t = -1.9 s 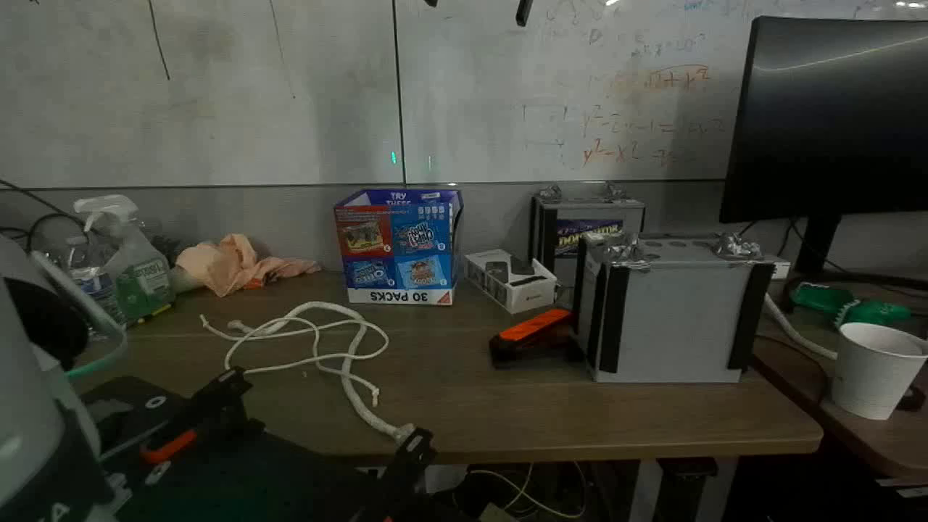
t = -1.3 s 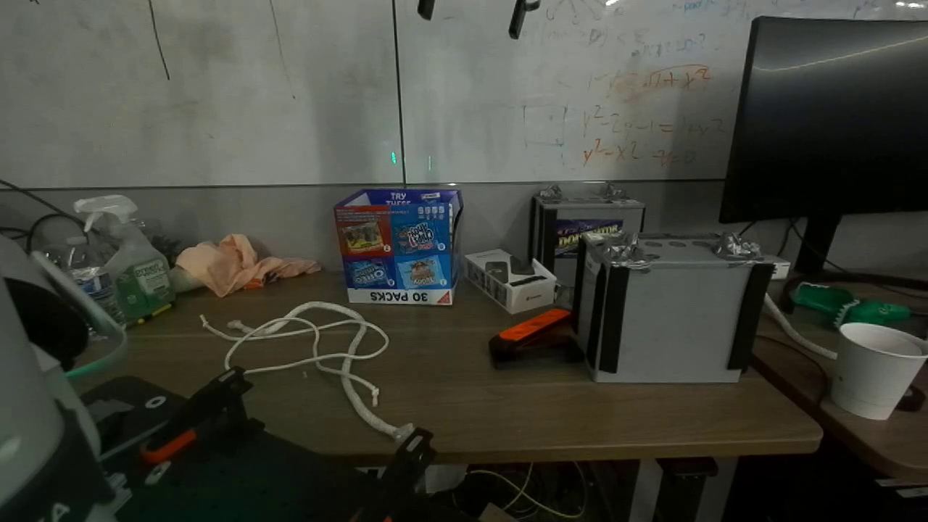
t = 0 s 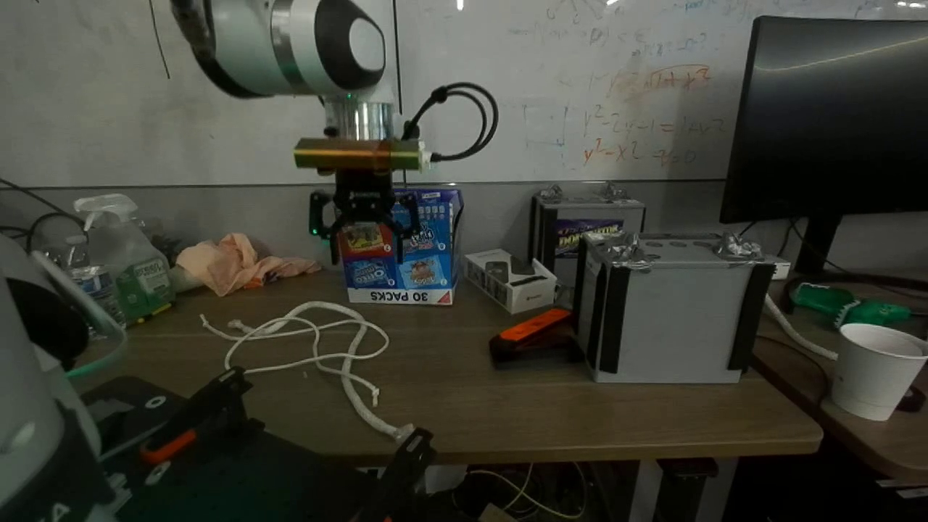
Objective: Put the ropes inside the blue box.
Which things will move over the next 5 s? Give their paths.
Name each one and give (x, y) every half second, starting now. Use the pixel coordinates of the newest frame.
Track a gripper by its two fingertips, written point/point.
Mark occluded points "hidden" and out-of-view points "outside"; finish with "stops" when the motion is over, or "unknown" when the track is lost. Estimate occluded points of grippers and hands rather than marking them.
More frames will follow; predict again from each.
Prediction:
gripper: (398, 263)/(339, 265) (386, 294)/(332, 302) (391, 319)/(342, 325) (386, 340)/(338, 348) (391, 335)/(345, 347) (395, 332)/(349, 344) (400, 330)/(355, 340) (396, 339)/(350, 347) stops

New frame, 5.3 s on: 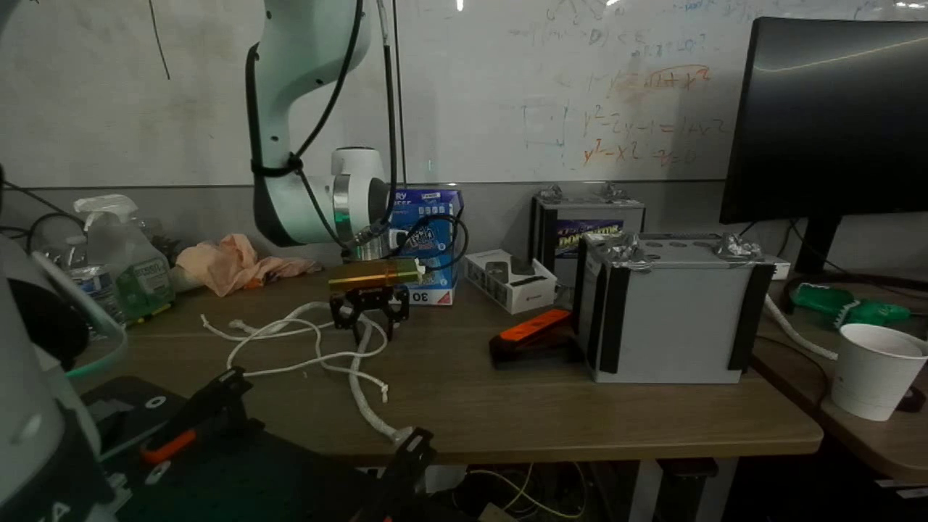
thick white rope: (342, 354) (347, 356) (359, 300) (373, 229) (357, 117) (355, 58) (375, 70) (373, 83) (372, 101) (404, 114) (409, 134)
thin white rope: (304, 347) (306, 348) (326, 326) (352, 298) (355, 234) (363, 191) (382, 184) (381, 186) (375, 195) (389, 204) (385, 223)
gripper: (389, 339)/(360, 344) (378, 339)/(373, 340) (388, 278)/(382, 279) (390, 172)/(384, 172) (370, 45)/(364, 45) outside outside (381, 37)/(378, 36) (377, 49)/(375, 48) (415, 64)/(413, 63) (422, 89)/(421, 88)

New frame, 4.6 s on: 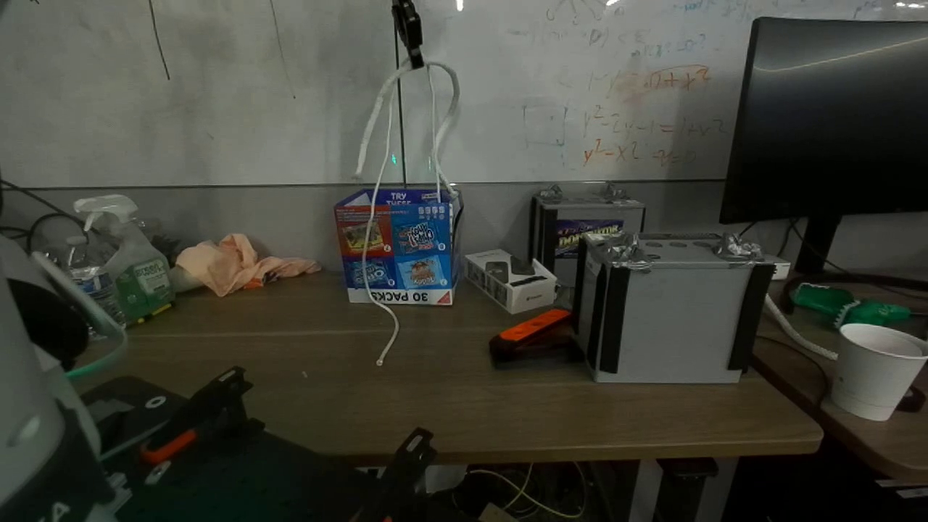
thick white rope: (410, 116) (409, 139) (409, 159) (410, 170) hidden hidden hidden hidden hidden hidden hidden
thin white rope: (392, 206) (383, 227) (377, 243) (367, 265) (360, 289) stops
gripper: (420, 66)/(419, 65) (419, 98)/(418, 96) (417, 127)/(416, 126) (415, 147)/(414, 146) (406, 152)/(397, 150) (399, 157)/(379, 159) (384, 228)/(350, 223) (371, 274)/(330, 266) (357, 289)/(317, 279) (358, 304)/(320, 293) (358, 311)/(321, 298)

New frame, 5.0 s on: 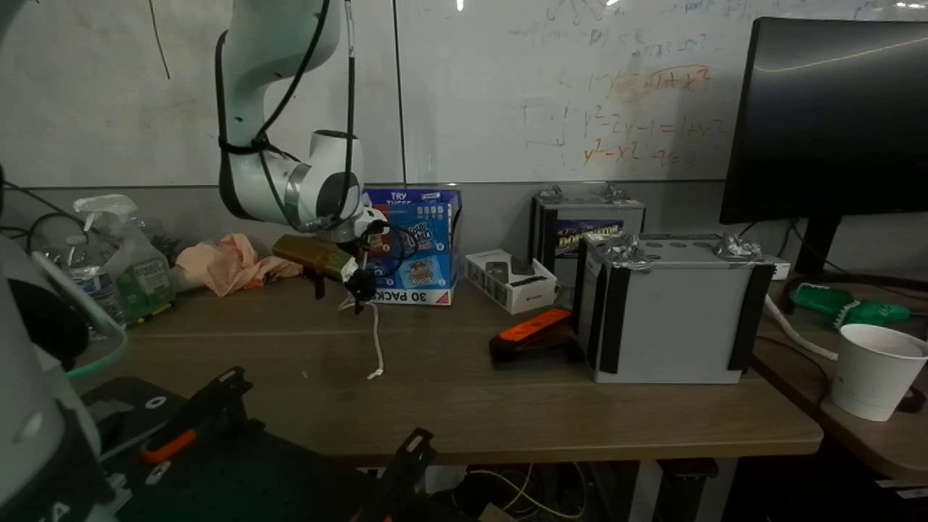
thin white rope: (362, 289) (364, 289) (365, 287) (365, 287) (370, 279) (373, 260) (394, 199) (415, 137) (408, 126) (373, 105) (380, 102)
gripper: (358, 311)/(321, 298) (361, 314)/(326, 300) (356, 316)/(334, 307) (348, 309)/(346, 308) (359, 286)/(357, 286) (363, 232)/(361, 232) (368, 148)/(366, 147) (409, 51)/(408, 50) (409, 25)/(408, 24) (335, 3)/(334, 2) outside

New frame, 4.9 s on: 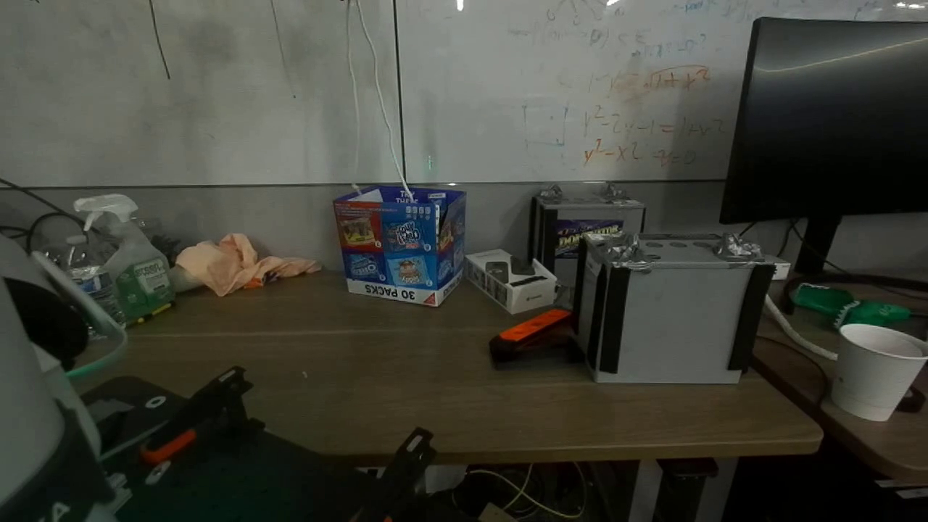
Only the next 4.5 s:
thin white rope: (374, 99) (396, 111) hidden hidden hidden hidden hidden hidden hidden hidden
gripper: outside (370, 11)/(369, 11) (384, 68)/(383, 67) (381, 90)/(372, 86) (392, 82)/(365, 87) (421, 52)/(374, 65) (466, 48)/(398, 60) (449, 25)/(368, 20) (423, 21)/(344, 19) (414, 28)/(337, 33)

